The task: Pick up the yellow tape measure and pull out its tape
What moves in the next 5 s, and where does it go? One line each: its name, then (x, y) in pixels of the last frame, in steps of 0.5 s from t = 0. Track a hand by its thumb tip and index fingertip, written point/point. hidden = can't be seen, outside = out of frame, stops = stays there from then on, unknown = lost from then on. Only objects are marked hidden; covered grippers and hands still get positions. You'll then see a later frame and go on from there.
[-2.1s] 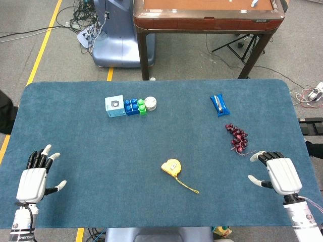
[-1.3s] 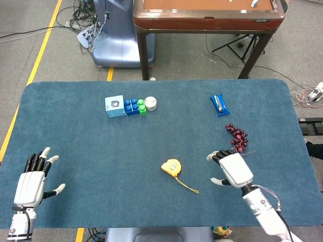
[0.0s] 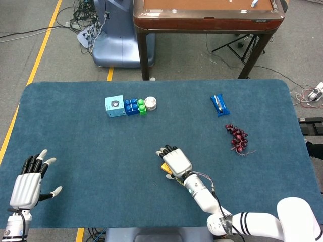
yellow tape measure: (172, 167) (175, 165) (178, 164) (177, 164) (176, 164) (177, 163) (177, 163) (176, 163) (173, 158) (163, 149) (151, 147)
left robot hand: (62, 187)/(56, 159) (63, 187)/(57, 160) (64, 188)/(58, 160) (64, 189)/(58, 161) (64, 189)/(58, 161) (64, 190)/(58, 161) (65, 189)/(59, 161) (65, 188)/(59, 160) (72, 181)/(67, 152) (96, 165)/(93, 132) (115, 160)/(111, 126)
right robot hand: (167, 176)/(156, 153) (177, 174)/(168, 150) (183, 172)/(173, 150) (179, 173)/(168, 151) (177, 172)/(166, 151) (180, 172)/(170, 150) (180, 172)/(170, 151) (177, 171)/(169, 152) (173, 166)/(168, 147) (162, 159)/(160, 138) (150, 157)/(149, 136)

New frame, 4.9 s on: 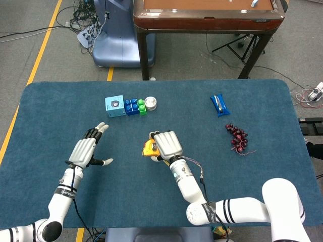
yellow tape measure: (152, 148) (145, 147) (141, 146) (138, 145) (137, 146) (138, 145) (139, 146) (140, 146) (141, 145) (142, 145) (143, 143)
left robot hand: (113, 160)/(108, 126) (124, 158)/(119, 126) (131, 156)/(124, 123) (134, 155)/(127, 123) (134, 154)/(127, 122) (133, 153)/(126, 122) (131, 152)/(123, 122) (127, 149)/(119, 121) (122, 145)/(116, 122) (119, 142)/(118, 134) (118, 143)/(117, 141)
right robot hand: (151, 157)/(150, 136) (143, 156)/(144, 136) (139, 155)/(140, 135) (137, 154)/(138, 135) (136, 155)/(137, 135) (136, 154)/(137, 135) (136, 154)/(138, 135) (138, 154)/(139, 135) (138, 154)/(140, 135) (140, 153)/(141, 134) (141, 151)/(143, 133)

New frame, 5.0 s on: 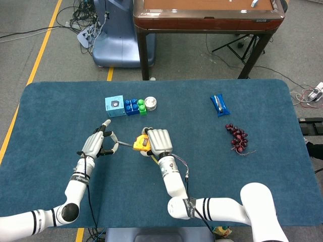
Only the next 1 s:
yellow tape measure: (143, 143) (145, 143) (152, 144)
left robot hand: (118, 143)/(117, 141) (116, 142)/(115, 140) (109, 141)/(108, 139)
right robot hand: (141, 151)/(143, 133) (143, 151)/(144, 132) (150, 152)/(151, 134)

